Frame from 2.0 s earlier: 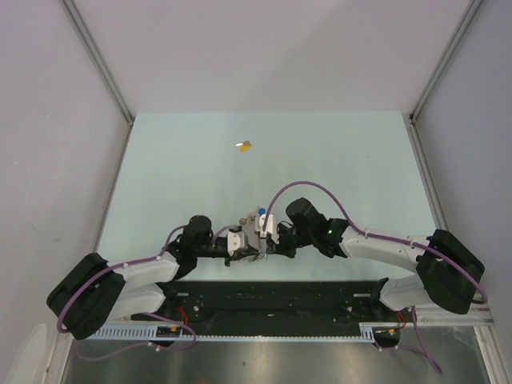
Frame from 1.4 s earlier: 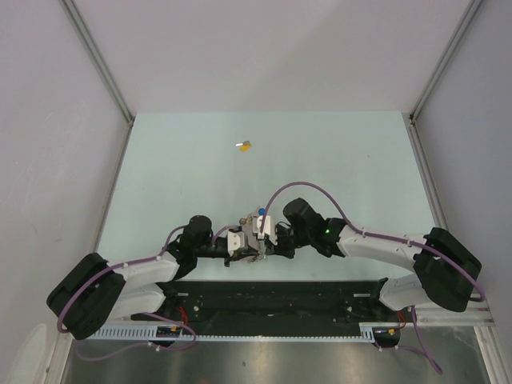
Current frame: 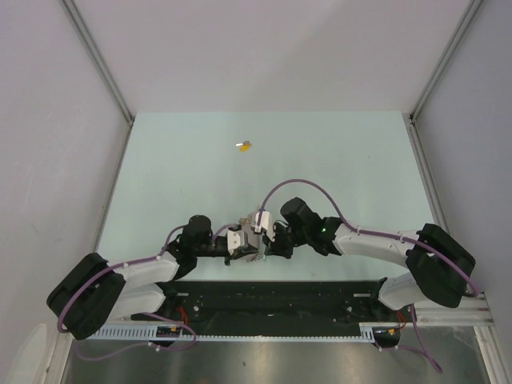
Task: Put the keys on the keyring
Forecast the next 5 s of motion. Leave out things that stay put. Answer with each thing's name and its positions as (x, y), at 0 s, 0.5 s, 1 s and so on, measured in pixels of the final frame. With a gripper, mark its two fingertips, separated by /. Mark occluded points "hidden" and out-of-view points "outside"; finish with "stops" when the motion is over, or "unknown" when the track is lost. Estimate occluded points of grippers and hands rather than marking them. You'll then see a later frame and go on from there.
key with green tag: (263, 256) (263, 255) (260, 251) (260, 247) (261, 242) (266, 235) (291, 224) (300, 227) (290, 215) hidden hidden
robot's left gripper: (259, 251)/(259, 251) (258, 248)/(258, 248) (259, 245)/(259, 245) (256, 239)/(256, 239) (255, 237)/(255, 237) (251, 233)/(251, 233) (249, 227)/(249, 227) (247, 224)/(247, 224) stops
robot's right gripper: (265, 253)/(265, 253) (263, 252)/(263, 252) (259, 246)/(259, 246) (260, 238)/(260, 238) (262, 236)/(262, 236) (268, 228)/(268, 228) (289, 221)/(289, 221) (302, 221)/(302, 221) (291, 209)/(291, 209) (286, 203)/(291, 199) (272, 213)/(276, 207)

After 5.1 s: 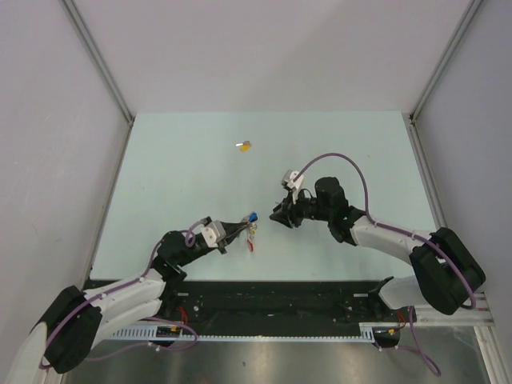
robot's left gripper: (248, 223)/(248, 223) (251, 227)/(251, 227) (250, 225)/(250, 225) (250, 224)/(250, 224) (251, 226)/(251, 226) (251, 226)/(251, 226) (251, 226)/(251, 226) (251, 226)/(251, 226) (251, 225)/(251, 225) (250, 224)/(252, 228) (239, 204)/(254, 223)
robot's right gripper: (270, 216)/(273, 210) (258, 230)/(258, 224) (256, 243)/(256, 240) (259, 236)/(259, 233) (255, 223)/(256, 220) (254, 224)/(254, 221) (256, 227)/(256, 223) (254, 227)/(254, 224) (253, 227)/(253, 226) (255, 228)/(255, 228) (262, 229)/(262, 229)

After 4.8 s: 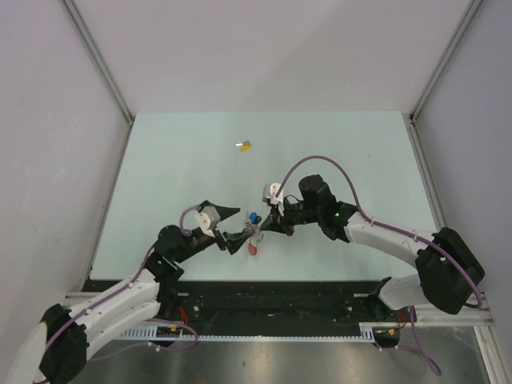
keyring with bunch of tagged keys: (254, 232) (253, 234) (257, 233) (258, 234) (258, 235) (258, 238) stops
robot's left gripper: (240, 209)/(254, 229) (237, 197)/(251, 217) (249, 214)/(253, 235) (255, 222)/(256, 233) (256, 224)/(257, 234) (258, 226)/(259, 233) (260, 232)/(260, 236) (260, 234)/(260, 236) (260, 236)/(260, 236) (260, 233)/(260, 233) (255, 226)/(255, 226)
robot's right gripper: (261, 227)/(261, 227) (265, 231)/(265, 231) (264, 229)/(264, 229) (263, 231)/(263, 231) (263, 231)/(263, 231) (264, 232)/(264, 232) (264, 232)/(264, 232) (263, 234)/(263, 234) (262, 234)/(262, 234) (263, 233)/(264, 228) (279, 209)/(287, 197)

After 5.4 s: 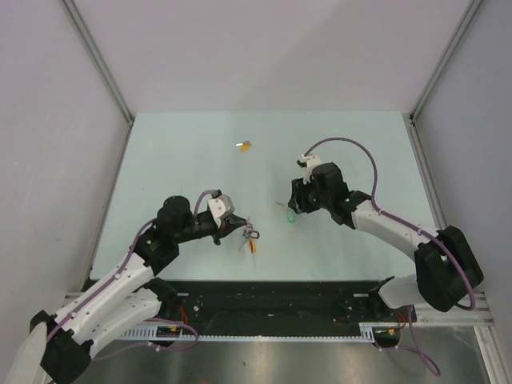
keyring with bunch of tagged keys: (250, 237) (247, 236) (246, 237) (246, 237) (246, 237) (247, 237) (247, 237) (249, 236) (260, 234) (261, 240) (261, 245)
key with green tag: (287, 212) (287, 212) (287, 212) (287, 212) (287, 212) (287, 212) (287, 211) (283, 194) (286, 198) (278, 223) (270, 235)
robot's left gripper: (246, 221)/(246, 221) (243, 221)/(243, 221) (243, 222)/(243, 222) (242, 223)/(242, 223) (242, 224)/(242, 224) (242, 224)/(242, 224) (242, 224)/(242, 224) (245, 221)/(245, 221) (258, 219)/(258, 219) (259, 229)/(259, 229) (258, 234)/(258, 234)
robot's right gripper: (289, 204)/(298, 201) (292, 204)/(297, 204) (293, 200)/(297, 200) (293, 205)/(297, 205) (291, 205)/(294, 205) (291, 208)/(293, 208) (291, 207)/(291, 207) (281, 183)/(281, 183) (288, 194)/(288, 194) (278, 219)/(278, 219) (271, 229)/(271, 229)

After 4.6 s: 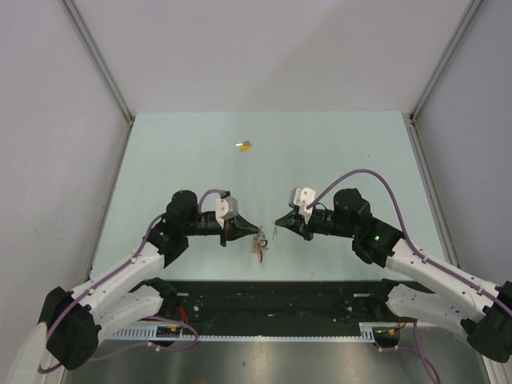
key with green tag: (275, 230) (269, 236) (267, 238) (265, 240) (263, 242) stops
robot's left gripper: (258, 230)/(258, 230) (257, 235)/(257, 235) (257, 236)/(257, 236) (256, 237)/(256, 237) (256, 238)/(256, 238) (257, 239)/(257, 239) (257, 239)/(257, 239) (257, 242)/(257, 242) stops
robot's right gripper: (276, 222)/(276, 222) (270, 229)/(270, 229) (267, 231)/(267, 231) (266, 233)/(266, 233) (264, 236)/(264, 236) (264, 235)/(264, 235) (264, 235)/(264, 235) (261, 237)/(261, 237) stops

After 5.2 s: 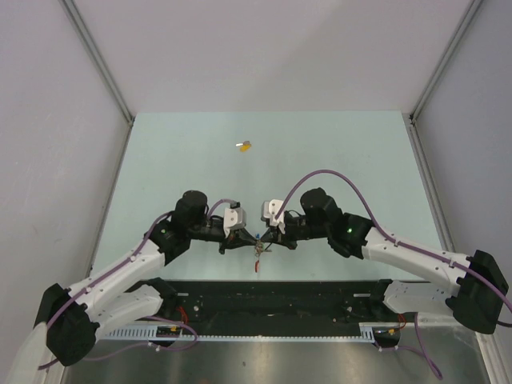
robot's right gripper: (261, 239)/(261, 239) (259, 239)/(259, 235) (265, 236)/(266, 230) (264, 239)/(264, 235) (263, 236)/(263, 236) (263, 238)/(263, 238) (262, 240)/(262, 240) (263, 240)/(263, 240) (262, 237)/(262, 237) (262, 238)/(262, 238) (261, 242)/(261, 242)

